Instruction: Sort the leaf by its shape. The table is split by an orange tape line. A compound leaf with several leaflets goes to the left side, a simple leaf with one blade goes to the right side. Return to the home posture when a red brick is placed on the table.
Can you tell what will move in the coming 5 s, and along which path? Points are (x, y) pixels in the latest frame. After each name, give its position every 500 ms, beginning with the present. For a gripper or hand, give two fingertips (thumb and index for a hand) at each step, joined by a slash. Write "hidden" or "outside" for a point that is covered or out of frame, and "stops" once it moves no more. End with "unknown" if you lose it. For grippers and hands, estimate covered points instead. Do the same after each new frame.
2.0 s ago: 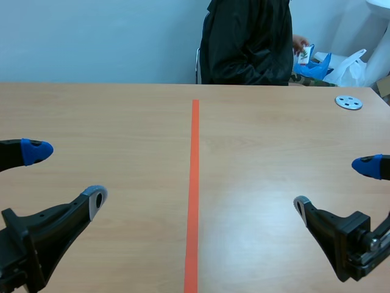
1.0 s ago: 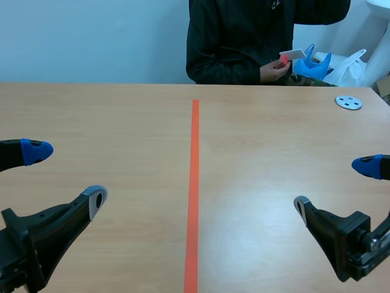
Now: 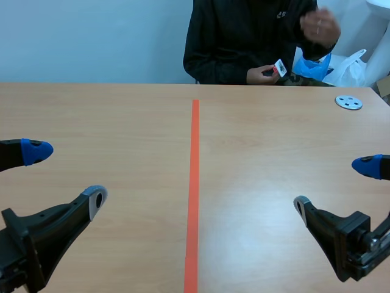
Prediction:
white card with many-lobed leaf on red brick: (280, 68) (266, 53) (221, 102) (203, 153) (197, 194) (194, 211) stops
hand on the left: (274, 66)/(278, 72) (263, 58)/(268, 65) (208, 98)/(214, 108) (213, 110)/(220, 115) (240, 106)/(248, 105) (268, 93)/(274, 93) outside outside outside outside outside
robot's right gripper: (308, 200)/(363, 166) (308, 200)/(363, 166) (308, 200)/(363, 166) (308, 200)/(363, 166) (308, 200)/(363, 166) (308, 200)/(363, 166) (300, 190)/(353, 157) (244, 218)/(284, 183) (209, 229)/(240, 189) (182, 231)/(211, 186) (193, 212)/(204, 197)

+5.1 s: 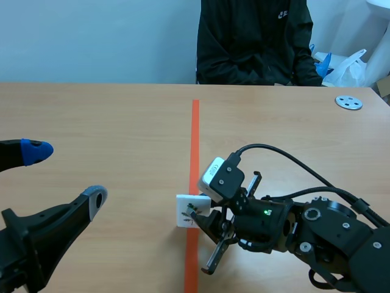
white card with many-lobed leaf on red brick: (193, 211) (201, 194) (244, 147) (297, 116) (311, 128) (324, 140) (333, 148) stops
white card with three-lobed leaf on blue brick: hidden hidden hidden hidden hidden hidden (328, 78) (308, 79) (287, 79) (284, 78) (262, 56)
hand on the left: outside outside outside outside outside outside outside outside (274, 77)/(282, 82) (274, 76)/(282, 82) (258, 59)/(264, 67)
hand on the right: outside outside outside (321, 87)/(326, 89) (327, 81)/(333, 83) (334, 75)/(339, 77) (333, 74)/(337, 76) (319, 80)/(323, 82) (306, 85)/(309, 87) (302, 86)/(306, 89) outside
robot's right gripper: (196, 209)/(201, 201) (198, 205)/(200, 202) (240, 137)/(242, 135) (332, 100)/(335, 99) (354, 121)/(357, 121) (350, 137)/(352, 137) (334, 138)/(357, 140) (326, 93)/(371, 95) (329, 103)/(378, 95) (295, 176)/(345, 154) (286, 177)/(338, 153)

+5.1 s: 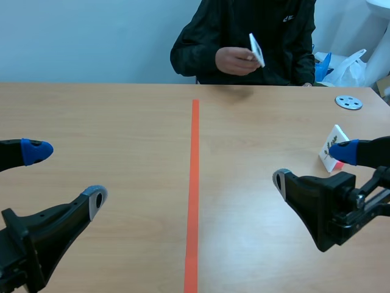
white card with three-lobed leaf on blue brick: (257, 51) (190, 183) (192, 193) (195, 204) (196, 209) (196, 209) (196, 209) (196, 209) (196, 209) (184, 179) (164, 129)
hand on the left: (253, 55)/(260, 63) (196, 164)/(185, 178) (235, 124)/(230, 135) (273, 84)/(275, 92) (285, 79)/(290, 83) stops
robot's left gripper: (47, 152)/(94, 185) (47, 152)/(94, 185) (47, 152)/(94, 185) (49, 162)/(96, 196) (72, 161)/(113, 200) (114, 178)/(143, 216) (149, 188)/(171, 230) (185, 187)/(208, 229) (186, 195)/(198, 217) (191, 201)/(191, 202) (160, 127)/(161, 128)
robot's right gripper: (286, 177)/(338, 153) (286, 176)/(338, 152) (286, 176)/(338, 152) (286, 176)/(338, 153) (287, 176)/(340, 152) (290, 178)/(343, 152) (294, 180)/(348, 151) stops

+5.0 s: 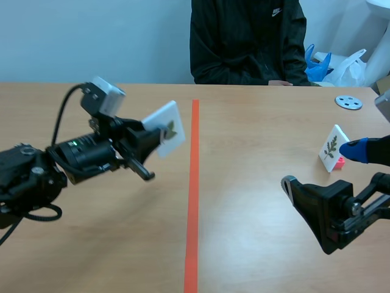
white card with three-lobed leaf on blue brick: (164, 129) (102, 136) (40, 143) (46, 151) (53, 154) stops
tall white card with narrow leaf on blue brick: hidden hidden hidden hidden hidden (307, 47) (286, 46) (235, 76) (196, 160) (194, 196) (194, 197)
hand on the left: (285, 82)/(292, 85) (284, 83)/(291, 85) (283, 84)/(289, 86) (283, 84)/(289, 86) (285, 82)/(291, 85) (291, 72)/(297, 77) (275, 57)/(282, 62) (232, 88)/(235, 97) (201, 167)/(190, 176) (211, 199)/(181, 207) outside
hand on the right: outside outside (304, 69)/(310, 68) outside outside (317, 36)/(320, 40) (310, 50)/(307, 58) (306, 86)/(311, 88) outside outside outside
robot's left gripper: (160, 127)/(161, 128) (69, 112)/(70, 112) (37, 141)/(38, 141) (43, 149)/(45, 148) (24, 146)/(50, 142) (26, 110)/(67, 113) (74, 135)/(117, 160) (80, 174)/(127, 195) (80, 172)/(127, 193) (80, 176)/(128, 200) (93, 165)/(135, 201)

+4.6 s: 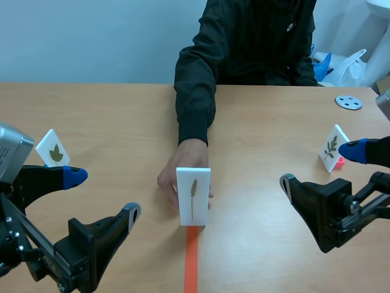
tall white card with narrow leaf on blue brick: (194, 197) (194, 197) (194, 197) (194, 197) (194, 197) (194, 197) (193, 194) (192, 172) (123, 160) (67, 164) (28, 169)
hand on the left: (213, 195)/(179, 206) outside outside outside outside (283, 82)/(291, 84) stops
hand on the right: outside outside outside outside (304, 2)/(308, 0) (297, 62)/(302, 62) (290, 85)/(296, 86) outside outside outside outside
robot's left gripper: (84, 177)/(130, 203) (93, 165)/(133, 200) (123, 184)/(154, 217) (146, 181)/(172, 216) (175, 179)/(200, 215) (181, 186)/(197, 209) (187, 195)/(189, 199) (193, 190)/(193, 190) (122, 154)/(122, 154) (51, 154)/(52, 154) (25, 177)/(26, 177)
robot's right gripper: (293, 180)/(349, 152) (293, 180)/(349, 152) (293, 180)/(349, 152) (296, 179)/(352, 151) (300, 176)/(357, 149) (300, 176)/(357, 149) (300, 176)/(357, 149) (300, 176)/(357, 149) (312, 170)/(371, 143) (320, 165)/(381, 138) (320, 165)/(381, 138)

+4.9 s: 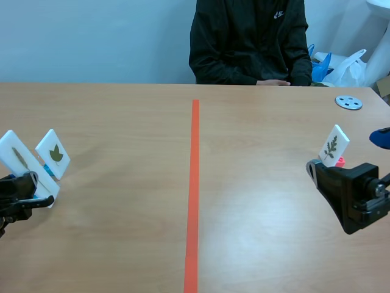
white card with fern leaf on yellow brick: hidden hidden hidden hidden hidden hidden (281, 46) (258, 67) (227, 112) (193, 184) (189, 186)
hand on the left: (282, 81)/(290, 84) (282, 81)/(290, 84) (282, 82)/(290, 85) (282, 82)/(290, 85) (281, 79)/(289, 82) (276, 66)/(284, 70) (271, 53)/(279, 57) (247, 70)/(253, 79) (222, 110)/(219, 122) (201, 173)/(182, 184) (222, 138)/(199, 151)
hand on the right: outside outside outside (300, 76)/(305, 77) outside outside (293, 39)/(288, 49) outside outside outside outside
robot's left gripper: (28, 175)/(29, 175) (28, 174)/(28, 174) (24, 174)/(33, 172) (2, 155)/(35, 151) (7, 86)/(57, 96) (41, 140)/(89, 164) (75, 161)/(121, 187) (76, 153)/(124, 178) (69, 153)/(119, 175) stops

